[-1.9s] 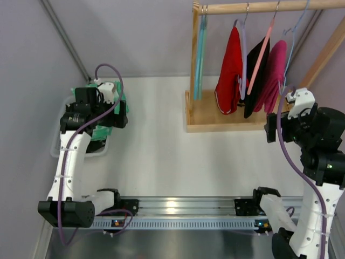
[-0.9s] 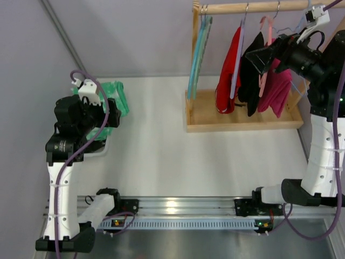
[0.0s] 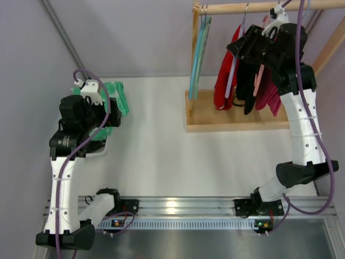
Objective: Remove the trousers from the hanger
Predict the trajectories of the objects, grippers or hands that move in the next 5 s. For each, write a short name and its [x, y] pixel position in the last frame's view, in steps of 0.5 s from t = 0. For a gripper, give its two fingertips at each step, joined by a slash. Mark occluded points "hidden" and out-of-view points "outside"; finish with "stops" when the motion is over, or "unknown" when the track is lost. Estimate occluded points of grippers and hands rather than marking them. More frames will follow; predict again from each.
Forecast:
red trousers: [227, 72] [225, 71] [224, 72] [226, 72] [228, 87] [232, 106] [238, 120] [240, 121] [241, 120] [241, 120] [237, 120]
lavender plastic hanger: [236, 54] [235, 54] [238, 53] [242, 52] [243, 69] [246, 91] [252, 108] stops
robot's left gripper: [99, 112]/[120, 114] [99, 111]/[121, 113] [100, 111]/[121, 112] [100, 106]/[121, 107] [102, 90]/[124, 94] [114, 93]/[133, 104] [159, 100]/[171, 120] [219, 121]/[229, 142] [233, 123]/[245, 142] [238, 120]/[251, 137] [242, 123]/[244, 126]
robot's right gripper: [228, 46]/[236, 49] [227, 48]/[228, 48] [229, 38]/[229, 38] [235, 31]/[235, 31] [236, 56]/[236, 57] [238, 101]/[238, 101] [245, 105]/[245, 106] [247, 101]/[247, 101] stops

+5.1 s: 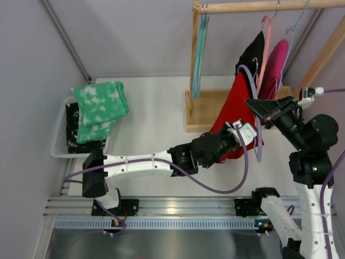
red trousers: [237, 120] [232, 125] [233, 125] [232, 100] [215, 89] [191, 105] [143, 105] [88, 114] [64, 134] [60, 123] [90, 114]
lavender plastic hanger: [252, 110] [248, 112] [246, 117] [247, 130] [247, 140] [248, 140] [249, 140] [251, 139] [251, 137] [251, 136] [254, 132]
robot's left gripper: [241, 122]/[244, 125] [237, 117]/[239, 120] [237, 103]/[240, 106] [233, 62]/[237, 66] [212, 49]/[217, 53] [174, 63]/[178, 65] [109, 68]/[114, 69] [58, 85]/[62, 84] [22, 106]/[26, 103] [30, 93]/[35, 91] [72, 79]/[75, 78]
robot's right gripper: [247, 100]/[247, 100] [243, 103]/[243, 104] [242, 106]/[242, 106] [239, 117]/[239, 117] [237, 130]/[237, 131] [238, 131]/[239, 131] [238, 131]/[239, 131] [239, 129]/[240, 130] [239, 127]/[240, 127] [240, 126]/[240, 126] [242, 123]/[242, 123]

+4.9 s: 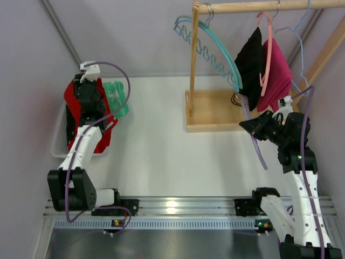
lavender plastic hanger: [253, 133] [259, 130] [259, 133] [254, 145] [240, 148] [252, 118] [272, 87] [274, 79] [265, 69] [251, 58] [243, 51]
robot's left gripper: [72, 80]/[75, 80] [77, 83]/[84, 81] [74, 92]/[96, 88] [78, 90]/[100, 88] [81, 88]/[105, 88] [84, 88]/[106, 87] [82, 87]/[105, 86] [82, 87]/[105, 85] [82, 87]/[105, 85] [81, 88]/[104, 85] [81, 89]/[104, 87]
robot's right gripper: [241, 123]/[241, 123] [246, 121]/[246, 121] [245, 125]/[246, 125] [241, 145]/[241, 145] [240, 164]/[240, 164] [248, 148]/[248, 148] [267, 93]/[267, 93] [269, 80]/[269, 80] [263, 58]/[262, 59] [243, 43]/[242, 44] [237, 35]/[236, 35]

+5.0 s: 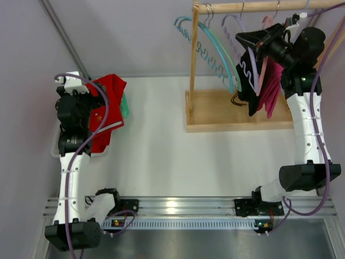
lavender plastic hanger: [243, 51] [236, 54] [247, 53] [236, 50] [239, 52] [237, 51] [237, 52] [235, 52] [233, 49] [231, 47] [229, 47]
black trousers: [250, 75] [249, 74] [251, 76] [252, 72] [250, 74] [250, 74] [250, 71] [251, 68] [252, 72] [255, 68] [253, 77]
pink plastic hanger: [264, 52] [265, 52] [267, 52] [268, 52] [267, 52] [266, 52] [265, 51] [265, 51] [267, 49] [272, 46] [271, 57]
robot's right gripper: [236, 35]/[236, 36] [232, 34]/[231, 44] [251, 32]/[252, 45] [254, 36]/[257, 48] [273, 36]/[284, 44] [270, 38]/[278, 46] [262, 46]/[267, 51] [263, 41]/[263, 41] [265, 35]/[265, 35] [273, 27]/[273, 27] [275, 45]/[275, 45]

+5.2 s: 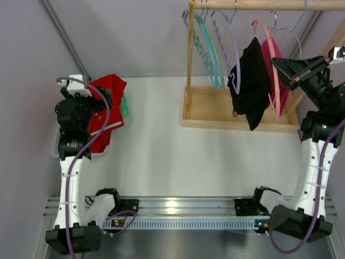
black trousers: [251, 84] [245, 111] [242, 130] [245, 131] [246, 131] [246, 131] [245, 130] [244, 129] [242, 132] [243, 140] [244, 139]
pink plastic hanger: [270, 66] [260, 96] [258, 112] [259, 114] [259, 114] [258, 113] [258, 113] [258, 112] [256, 114] [256, 119] [255, 119]
robot's left gripper: [87, 90]/[109, 90] [98, 88]/[119, 93] [173, 109]/[185, 131] [231, 129]/[239, 150] [247, 122]/[256, 142] [250, 125]/[256, 137] [248, 122]/[255, 136] [250, 126]/[253, 132] [251, 130]/[251, 130] [248, 123]/[248, 123] [246, 114]/[246, 114]
robot's right gripper: [273, 58]/[273, 58] [261, 96]/[261, 96] [260, 103]/[260, 103] [260, 104]/[260, 104] [260, 104]/[260, 104] [260, 104]/[260, 104] [260, 103]/[260, 103] [260, 103]/[260, 104] [259, 104]/[259, 104] [256, 108]/[256, 108] [256, 110]/[256, 110]

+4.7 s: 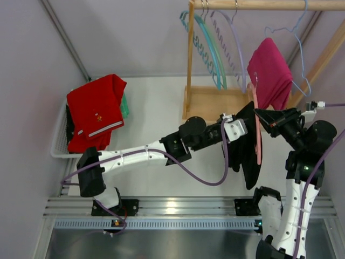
black trousers: [244, 142] [240, 134] [225, 115] [177, 92] [106, 86] [79, 100] [76, 106] [86, 106] [93, 107] stops
pink plastic hanger: [256, 120] [256, 120] [258, 122] [260, 124] [261, 123] [263, 116] [266, 108] [268, 100] [269, 90] [267, 72] [262, 54]
robot's left gripper: [250, 120]/[250, 120] [241, 111]/[241, 111] [226, 86]/[226, 86] [173, 52]/[173, 52] [76, 51]/[76, 51] [43, 75]/[43, 75] [58, 82]/[59, 81] [73, 87]/[79, 86] [61, 72]/[86, 69] [67, 62]/[93, 62] [75, 62]/[101, 65]
robot's right gripper: [256, 109]/[256, 109] [256, 110]/[256, 110] [257, 112]/[257, 112] [258, 113]/[258, 113] [259, 112]/[259, 112] [261, 108]/[261, 108] [264, 103]/[264, 103] [266, 95]/[266, 96] [270, 82]/[270, 82] [265, 66]/[265, 66] [261, 40]/[261, 40]

